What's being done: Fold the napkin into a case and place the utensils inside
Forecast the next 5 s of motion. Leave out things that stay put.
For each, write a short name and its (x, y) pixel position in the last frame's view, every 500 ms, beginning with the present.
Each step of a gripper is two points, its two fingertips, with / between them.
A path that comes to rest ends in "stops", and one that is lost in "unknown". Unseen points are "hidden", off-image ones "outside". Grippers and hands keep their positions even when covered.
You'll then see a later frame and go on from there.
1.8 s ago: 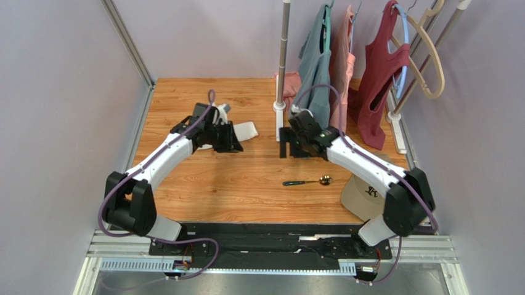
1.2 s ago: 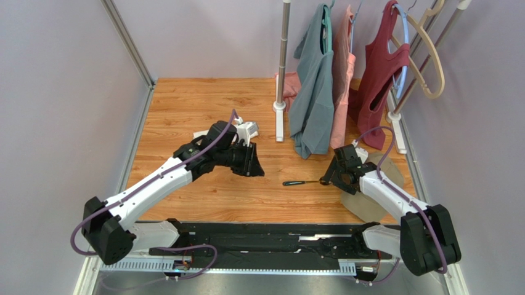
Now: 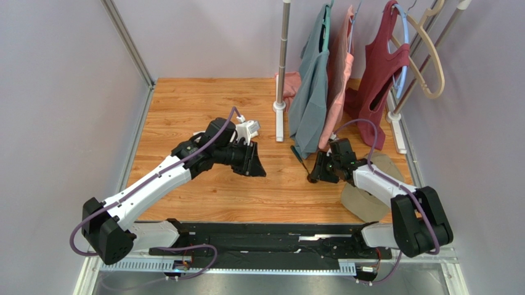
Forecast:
gold spoon with dark handle: (304, 165) (291, 164) (269, 167) (263, 167) (270, 156) (274, 174) (267, 166) (253, 156) (251, 151) (219, 128) (205, 127)
robot's left gripper: (263, 173)/(266, 174) (261, 183)/(268, 184) (264, 186)/(271, 183) (269, 185)/(276, 179) (271, 179)/(271, 179) (268, 195)/(268, 195) (246, 184)/(258, 185) (237, 175)/(243, 174) (236, 166)/(239, 165) (204, 141)/(204, 141) (189, 139)/(189, 139)
robot's right gripper: (310, 177)/(319, 178) (304, 181)/(304, 181) (288, 179)/(288, 179) (277, 176)/(277, 176) (274, 173)/(281, 178) (270, 156)/(279, 156) (271, 149)/(272, 150) (260, 141)/(261, 143) (259, 138)/(259, 140) (243, 130)/(255, 132) (240, 135)/(240, 135)

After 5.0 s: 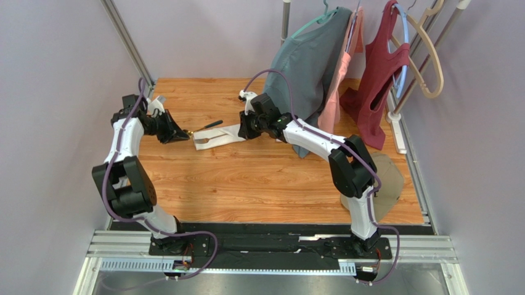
gold spoon with dark handle: (204, 127) (200, 128) (198, 131) (199, 133) (200, 134) (207, 136) (215, 135) (218, 133) (218, 131) stops
robot's left gripper: (188, 138)/(188, 138) (183, 139)/(183, 139) (182, 139)/(182, 139) (182, 141)/(182, 141) (183, 141)/(183, 141) (193, 141)/(193, 141) (200, 138)/(200, 138) (203, 138)/(203, 138) (202, 133)/(202, 133) (197, 132)/(202, 127) (188, 122)/(195, 117)
robot's right gripper: (239, 135)/(240, 135) (220, 142)/(227, 137) (240, 131)/(240, 131) stops

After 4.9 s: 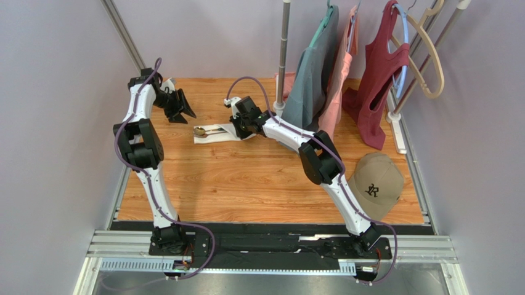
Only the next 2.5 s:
robot's left gripper: (188, 122)/(196, 117) (187, 121)/(195, 115) (205, 133)/(214, 129) (239, 161)/(247, 163) (244, 166)/(252, 168) (241, 169)/(248, 172)
robot's right gripper: (239, 135)/(239, 135) (240, 134)/(240, 134) (241, 118)/(247, 115) (270, 153)/(285, 146) (278, 168)/(295, 162) (293, 168)/(314, 166)

